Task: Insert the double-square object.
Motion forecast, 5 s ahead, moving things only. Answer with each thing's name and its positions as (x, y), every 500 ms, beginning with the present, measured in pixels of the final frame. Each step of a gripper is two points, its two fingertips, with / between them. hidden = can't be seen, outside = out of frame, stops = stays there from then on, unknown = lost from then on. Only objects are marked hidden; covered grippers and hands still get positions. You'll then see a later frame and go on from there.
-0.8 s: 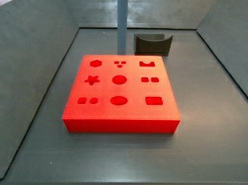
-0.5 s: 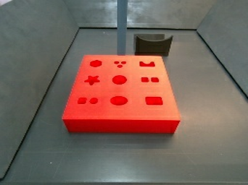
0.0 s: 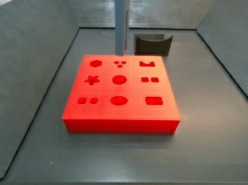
blue double-square peg: (122, 9) (131, 5) (132, 5) (137, 10) (147, 20) (152, 26) (153, 35) (153, 45) (152, 54) (149, 60) (148, 64)
red board with shaped holes: (121, 90) (121, 90) (121, 90) (121, 90) (121, 90) (121, 90) (121, 90) (120, 90) (119, 90) (118, 88) (117, 86)
robot gripper: outside outside outside outside outside (160, 5)/(155, 3) (158, 16)/(154, 13) (157, 29)/(154, 26) (155, 41)/(154, 37) (152, 48)/(151, 44) (150, 54)/(149, 50)

